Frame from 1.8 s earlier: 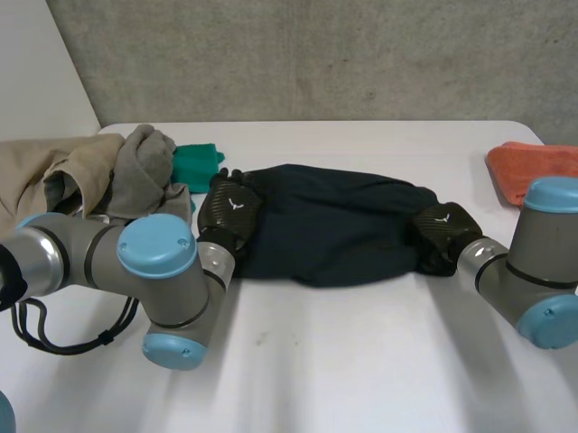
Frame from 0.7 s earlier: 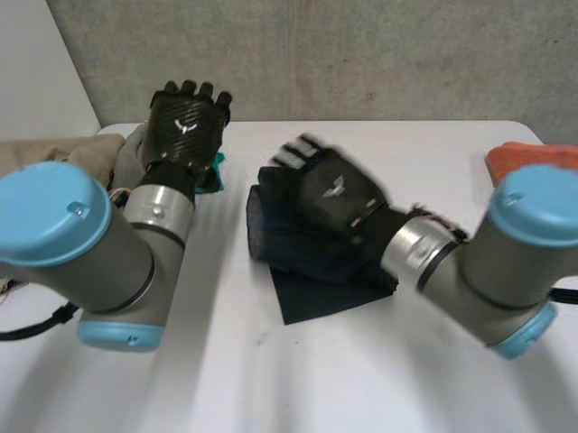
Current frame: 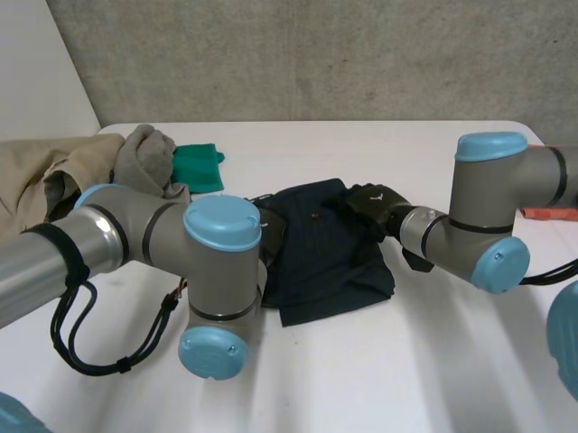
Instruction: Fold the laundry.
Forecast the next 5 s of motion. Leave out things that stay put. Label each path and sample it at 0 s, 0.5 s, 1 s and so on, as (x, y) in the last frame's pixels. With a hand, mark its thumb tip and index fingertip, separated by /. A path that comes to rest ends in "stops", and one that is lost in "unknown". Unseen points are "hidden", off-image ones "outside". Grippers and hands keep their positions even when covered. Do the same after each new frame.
dark navy shorts: (319, 252) (316, 252) (316, 252) (312, 239) (310, 218) (396, 139) (529, 92) (539, 160) stops
left robot hand: (271, 271)/(284, 221) (275, 224)/(299, 133) (277, 225)/(310, 134) (275, 231)/(309, 141) (270, 236)/(303, 148) (280, 231)/(315, 139) (309, 229)/(351, 129) (329, 244)/(377, 141) (318, 244)/(366, 142) (193, 219)/(220, 146) (69, 194)/(74, 149)
right robot hand: (357, 260)/(332, 200) (382, 223)/(344, 145) (362, 294)/(324, 226) (352, 277)/(321, 216) (350, 237)/(328, 185) (354, 215)/(336, 167) outside outside outside outside (442, 272)/(403, 191)

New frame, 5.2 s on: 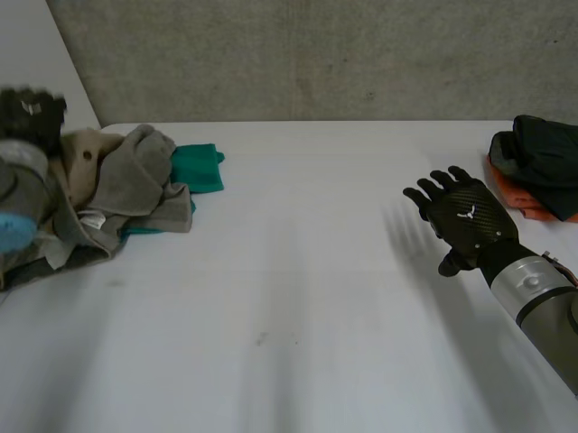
khaki shorts: (52, 198) (85, 159) (109, 184) (122, 179) (275, 176) (332, 284) (332, 284) (332, 284) (343, 262) (355, 234) (364, 201)
gray towel: (143, 182) (149, 180) hidden (149, 185) (154, 206) (163, 203) stops
left robot hand: (56, 152)/(63, 113) outside (261, 167)/(271, 79) (150, 188)/(157, 143) (343, 63)/(357, 14) (312, 172)/(341, 62) (181, 235)/(213, 165) (172, 252)/(198, 210) (176, 221)/(197, 185) (177, 181)/(193, 145) (182, 144)/(194, 107)
right robot hand: (443, 272)/(405, 190) (469, 252)/(440, 167) (480, 246)/(455, 159) (473, 260)/(447, 176) (487, 253)/(465, 168) (499, 248)/(477, 159) (406, 321)/(370, 220) (351, 382)/(323, 296) (393, 333)/(366, 261) (455, 256)/(429, 199) (502, 185)/(476, 140)

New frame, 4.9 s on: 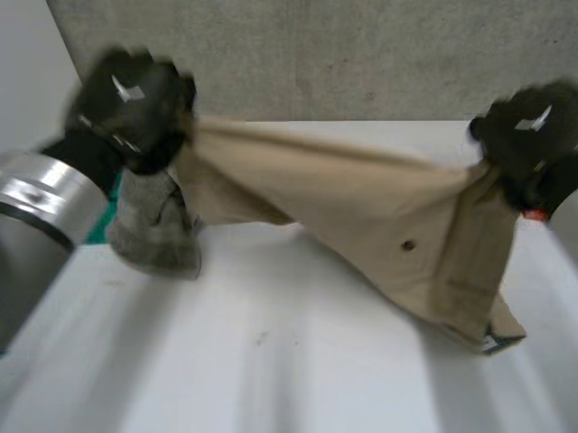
khaki shorts: (366, 212) (358, 157) (351, 103) (354, 149) (364, 262) (367, 294) (364, 272) (362, 250) (352, 249) (341, 266) (342, 267)
left robot hand: (177, 149)/(190, 113) (201, 124)/(213, 86) (225, 98)/(236, 60) (245, 177)/(260, 138) (262, 324)/(283, 286) (268, 355)/(293, 307) (267, 309)/(294, 245) (266, 262)/(294, 183) (251, 245)/(277, 154) (238, 219)/(261, 119) (316, 255)/(341, 172)
right robot hand: (506, 194)/(479, 149) (487, 147)/(466, 106) (468, 100)/(453, 62) (473, 158)/(456, 122) (493, 287)/(470, 251) (498, 324)/(476, 291) (494, 301)/(475, 271) (489, 278)/(475, 252) (386, 283)/(368, 258) (332, 284)/(265, 217) (393, 246)/(367, 168)

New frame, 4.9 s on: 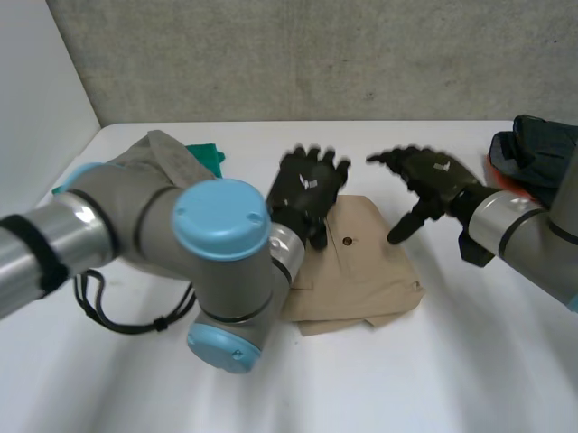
dark navy shorts: (540, 162) (540, 162) (540, 162) (540, 162) (540, 164) (539, 169) (539, 173) stops
khaki shorts: (341, 266) (343, 271) (338, 269) (328, 258) (353, 229) (436, 192) (519, 155) (552, 141) stops
gray towel: (163, 206) (163, 206) (163, 206) (163, 206) (163, 206) (163, 206) (163, 206) (163, 206) (163, 206) (163, 206) (275, 239)
left robot hand: (320, 246)/(346, 162) (299, 290)/(321, 209) (297, 263)/(327, 176) (293, 249)/(328, 159) (295, 252)/(331, 161) (308, 251)/(347, 157) (322, 250)/(364, 152) (285, 240)/(322, 153) (215, 225)/(243, 160) (146, 209)/(163, 166) (232, 222)/(247, 182)
right robot hand: (391, 240)/(368, 160) (403, 270)/(366, 200) (385, 297)/(351, 230) (369, 290)/(340, 235) (361, 255)/(338, 216) outside outside outside outside (432, 290)/(387, 210) (456, 276)/(416, 193)

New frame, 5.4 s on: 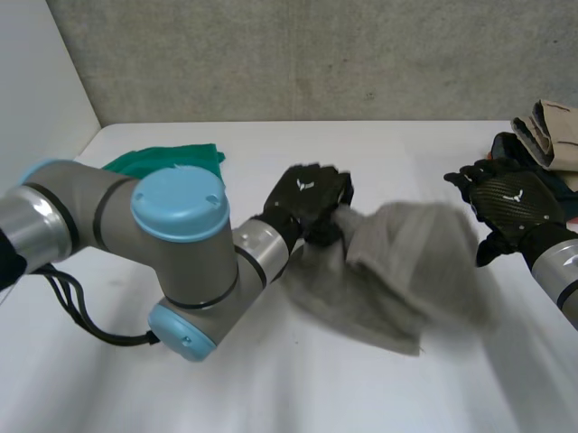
gray towel: (387, 273) (318, 287) (318, 287) (316, 233) (341, 252) (340, 263) (337, 263) (340, 261) (338, 260) (339, 201) (344, 106)
left robot hand: (332, 239)/(348, 197) (259, 235)/(282, 149) (238, 275)/(262, 205) (215, 214)/(227, 172) (231, 220)/(245, 175) (221, 233)/(242, 176) (217, 312)/(243, 248) (230, 294)/(250, 249) (218, 261)/(232, 234) (186, 163)/(200, 142) (190, 96)/(201, 69)
right robot hand: (480, 262)/(445, 177) (464, 277)/(431, 189) (344, 307)/(308, 233) (411, 209)/(392, 170) (457, 221)/(428, 180) (437, 247)/(383, 205) (404, 256)/(368, 233) (424, 247)/(403, 229) (483, 231)/(464, 208) (544, 137)/(524, 114) (523, 75)/(510, 43)

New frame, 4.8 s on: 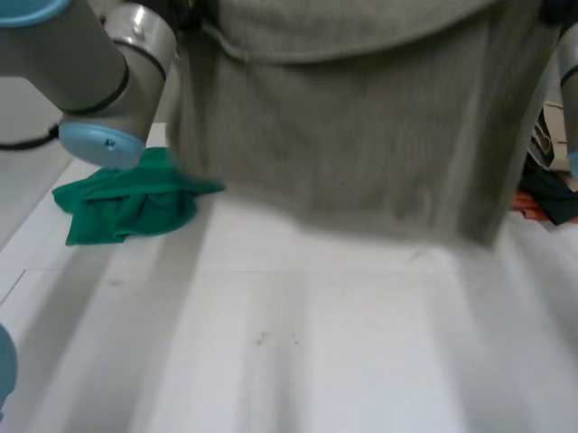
gray towel: (354, 110) (335, 146) (327, 230) (327, 229) (329, 223) (361, 273) (312, 170) (294, 176) (280, 188) (292, 219) (313, 252)
left robot hand: (188, 27)/(199, 9) (193, 177)/(207, 141) (189, 275)/(207, 231) (161, 299)/(175, 253) (165, 269)/(175, 245) (146, 329)/(167, 298) (155, 34)/(163, 11) (166, 68)/(179, 39) outside (137, 176)/(155, 135) (155, 212)/(172, 174)
right robot hand: (546, 18)/(540, 2) (503, 165)/(483, 126) (486, 288)/(461, 252) (488, 292)/(463, 255) (497, 281)/(471, 244) (569, 302)/(537, 271) (569, 56)/(552, 43) (408, 218)/(396, 163) (320, 262)/(308, 210) (371, 216)/(354, 182) (429, 220)/(413, 171)

